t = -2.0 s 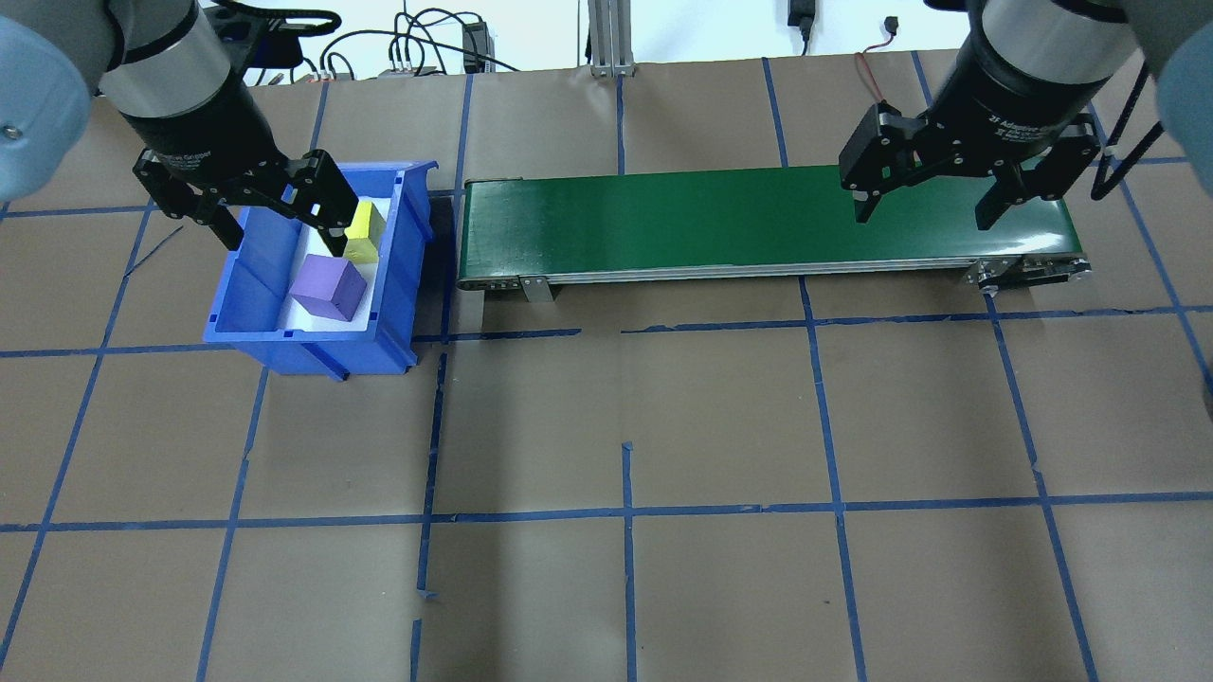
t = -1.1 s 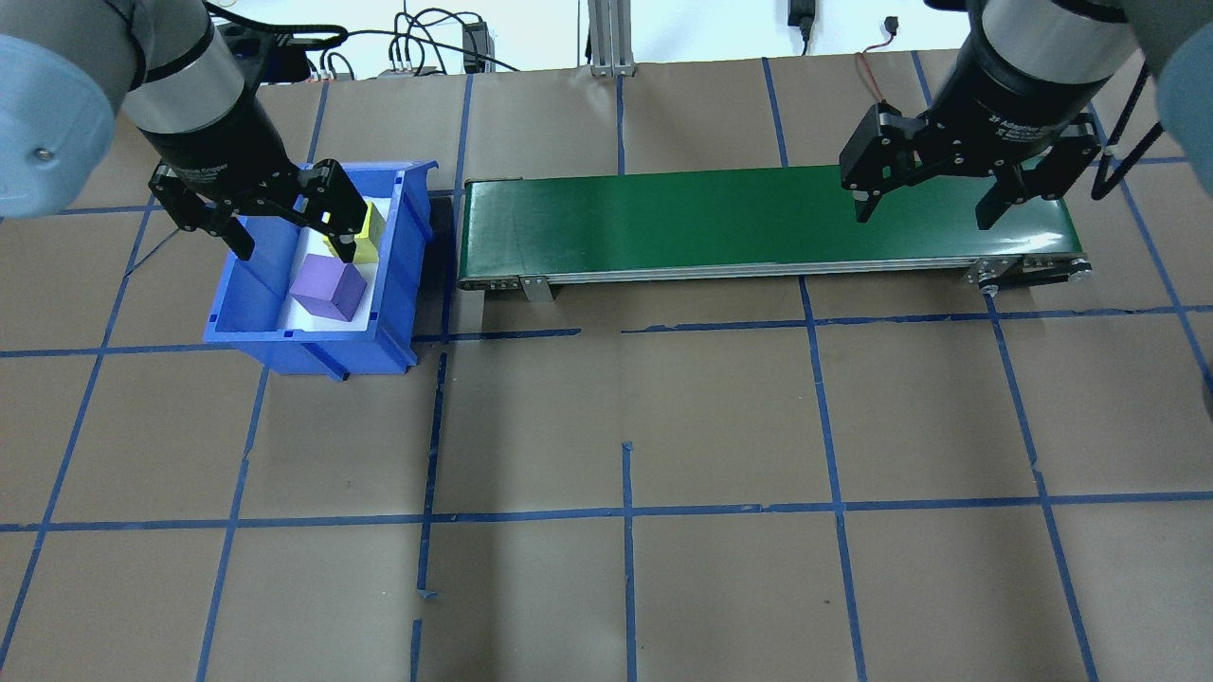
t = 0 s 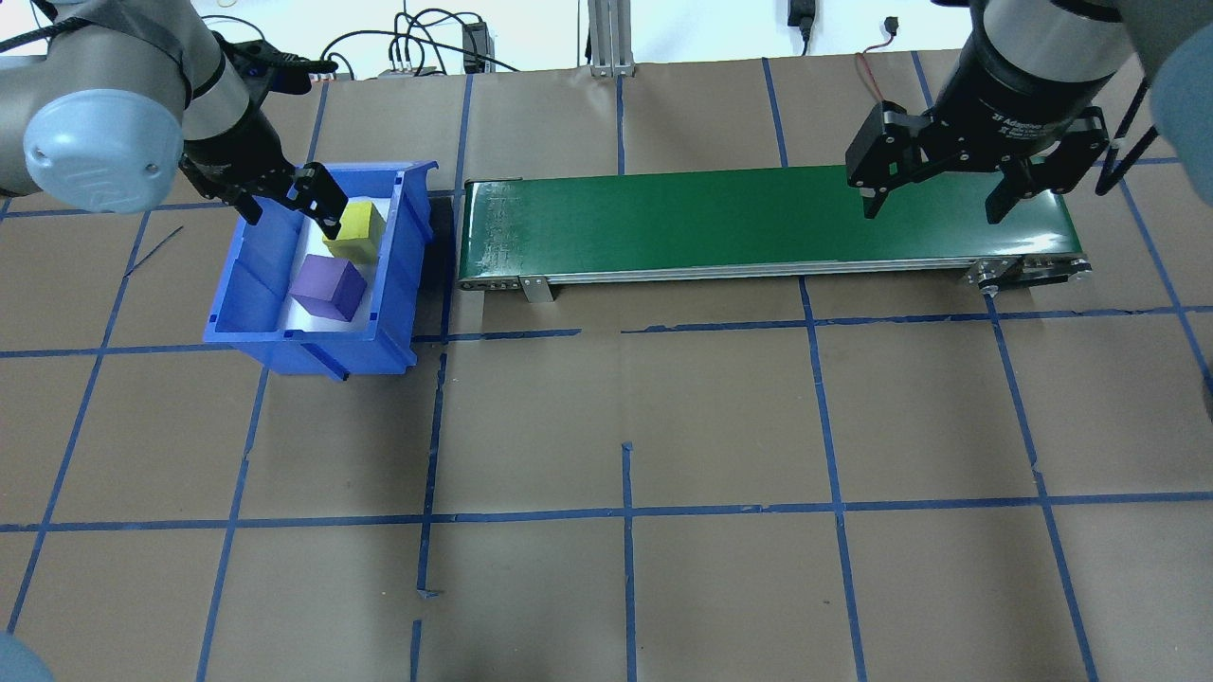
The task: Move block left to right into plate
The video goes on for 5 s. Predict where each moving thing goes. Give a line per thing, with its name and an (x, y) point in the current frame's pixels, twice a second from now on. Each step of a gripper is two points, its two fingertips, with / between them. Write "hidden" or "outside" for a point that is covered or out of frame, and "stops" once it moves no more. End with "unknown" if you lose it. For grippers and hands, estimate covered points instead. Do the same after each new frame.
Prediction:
purple block: (328, 288) (328, 288) (328, 288) (328, 288) (328, 288) (328, 288) (326, 287) (323, 275) (297, 231) (330, 185) (442, 171)
robot's left gripper: (258, 217)/(332, 231) (270, 239)/(334, 257) (292, 266)/(352, 283) (300, 272)/(358, 289) (291, 258)/(350, 277) (288, 257)/(348, 275) (309, 280)/(353, 293) (325, 294)/(347, 300) (275, 234)/(301, 242) (304, 174)/(331, 179) (444, 176)/(471, 176)

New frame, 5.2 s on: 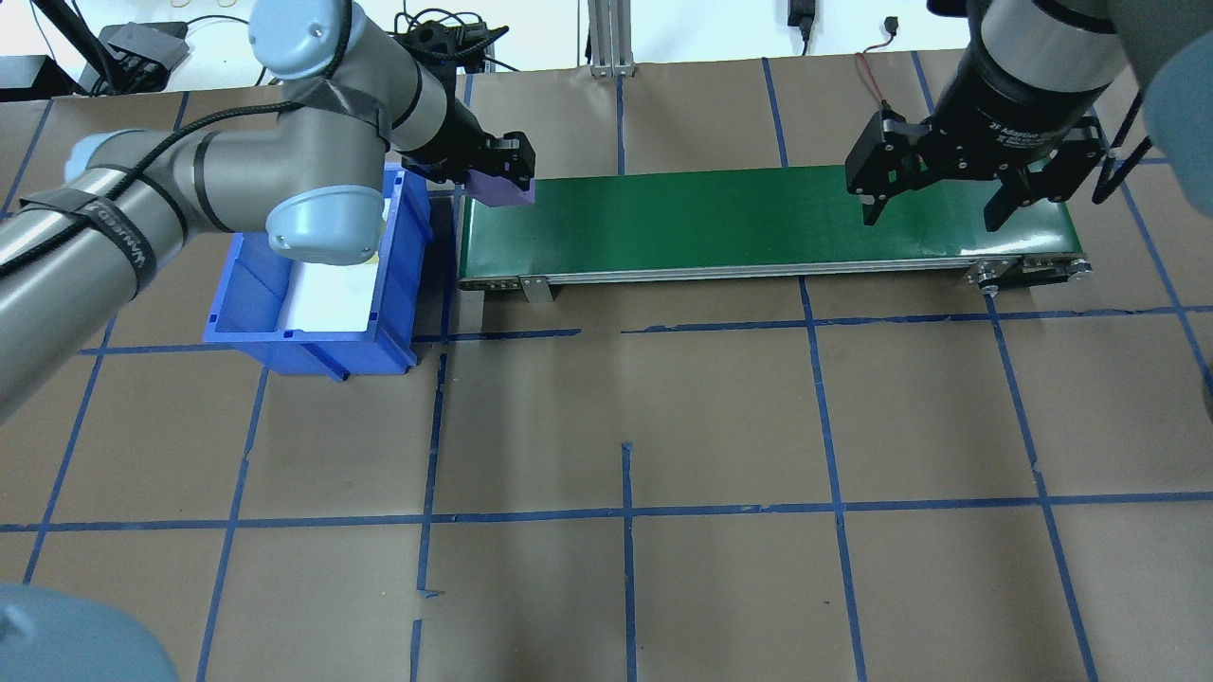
purple block: (500, 178) (539, 202) (564, 206) (588, 205) (611, 205) (636, 204) (663, 202) (686, 201) (711, 200) (742, 198) (769, 197)
yellow block: hidden hidden hidden (352, 231) (352, 231) (352, 231) (352, 231) (352, 231) (352, 231) (341, 204) (369, 167)
robot's left gripper: (488, 185)/(520, 183) (490, 207)/(553, 203) (443, 182)/(511, 184) (297, 169)/(367, 180) (293, 199)/(358, 209) (304, 211)/(367, 217) (306, 206)/(368, 211) (320, 211)/(379, 212) (348, 222)/(376, 222) (343, 202)/(358, 203) (358, 147)/(377, 149)
robot's right gripper: (871, 215)/(985, 221) (871, 215)/(985, 221) (872, 214)/(986, 220) (871, 213)/(984, 219) (904, 184)/(1014, 198) (951, 195)/(1044, 214) (957, 178)/(1034, 200) (921, 181)/(984, 204) (893, 175)/(944, 198) (911, 170)/(957, 193) (920, 179)/(966, 203)

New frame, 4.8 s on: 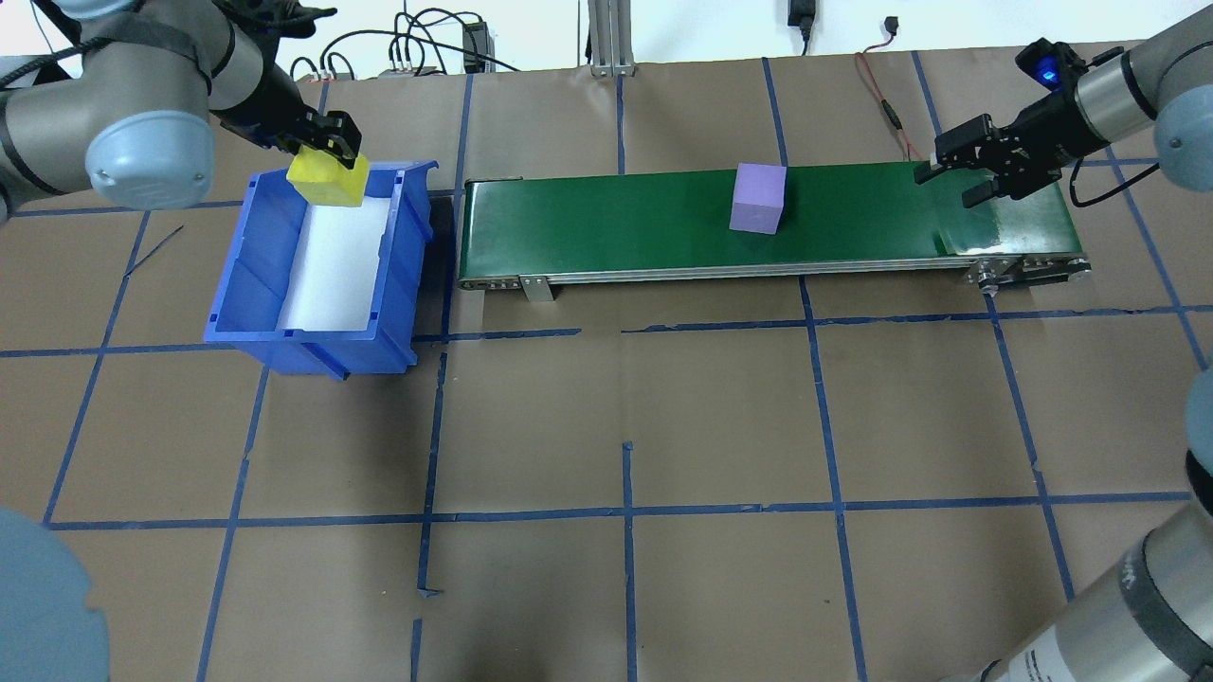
purple block: (758, 197) (784, 196) (810, 195) (832, 195) (856, 193) (883, 192) (900, 191) (940, 191) (987, 194) (1091, 214) (1198, 246)
yellow block: (328, 172) (429, 180) (523, 214) (532, 216) (564, 223) (589, 222) (607, 222) (647, 219) (673, 218) (697, 217) (720, 216)
robot's left gripper: (329, 160)/(346, 162) (442, 161)/(461, 162) (518, 201)/(539, 203) (501, 197)/(567, 204) (461, 171)/(530, 176) (310, 194)/(392, 194) (255, 251)/(347, 250) (229, 254)/(325, 258) (228, 263)/(326, 264) stops
robot's right gripper: (918, 177)/(963, 201) (921, 180)/(967, 204) (920, 187)/(965, 211) (920, 187)/(965, 212) (922, 185)/(967, 211) (925, 176)/(970, 205) (924, 168)/(969, 200) (925, 165)/(969, 196) (949, 197)/(965, 205) (1077, 216)/(1097, 217) outside

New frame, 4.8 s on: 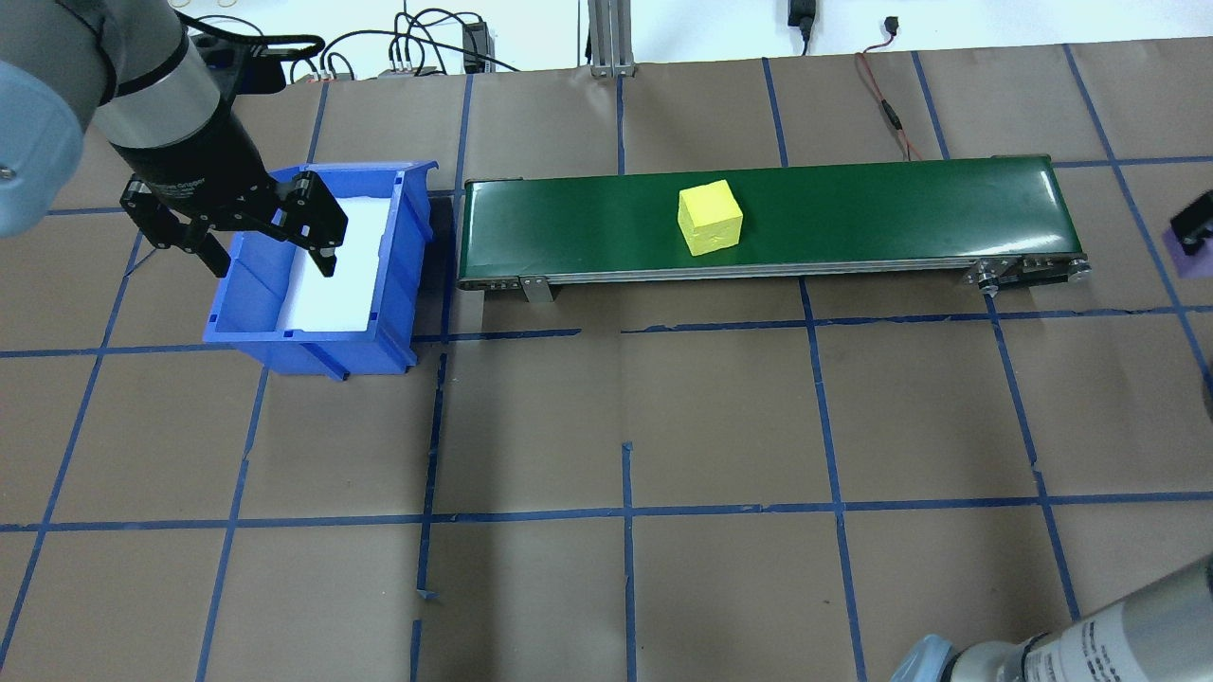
yellow block: (709, 216) (736, 216) (760, 215) (784, 213) (807, 212) (831, 211) (855, 210) (880, 210) (901, 210) (942, 205) (1018, 215)
robot's right gripper: (1211, 264)/outside outside outside (1167, 251)/outside (1018, 194)/(1078, 199) (959, 173)/(1010, 181) (915, 169)/(965, 173) (882, 191)/(931, 194) (869, 200)/(917, 205) (920, 210)/(938, 208) (993, 213)/(1012, 211)

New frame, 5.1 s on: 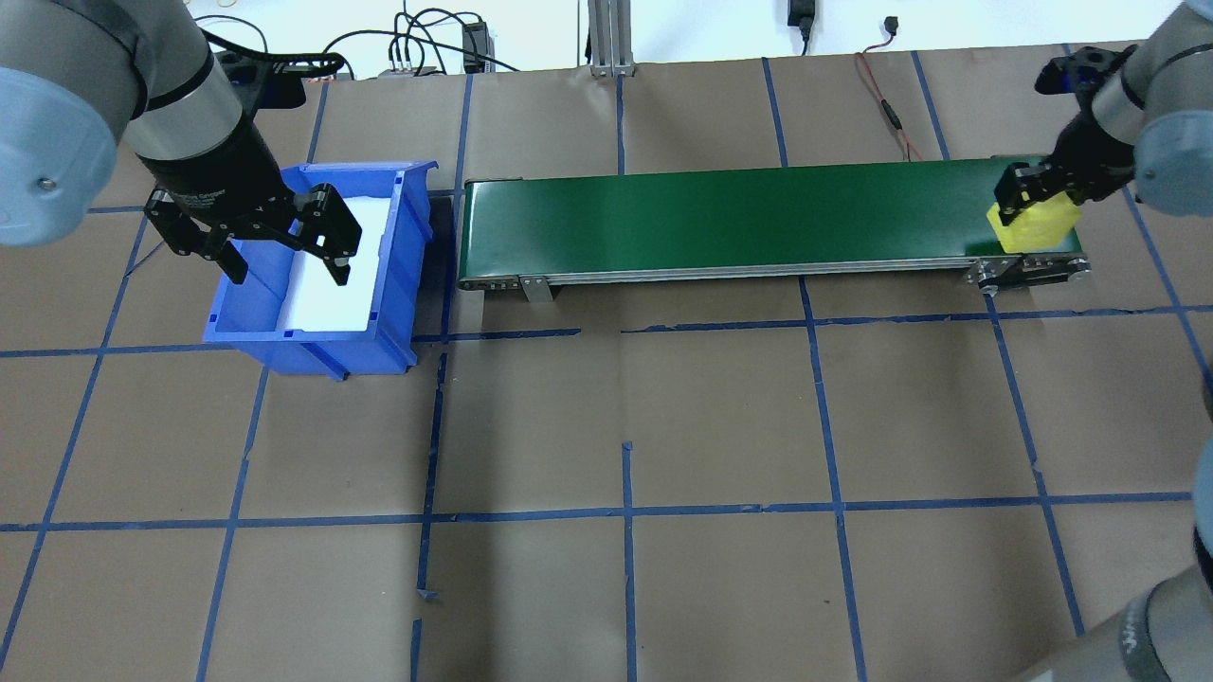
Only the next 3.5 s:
robot's right gripper: (1017, 224)/(1037, 223) outside outside outside outside (1061, 285)/(1161, 294) (884, 249)/(987, 244) (867, 254)/(976, 252)

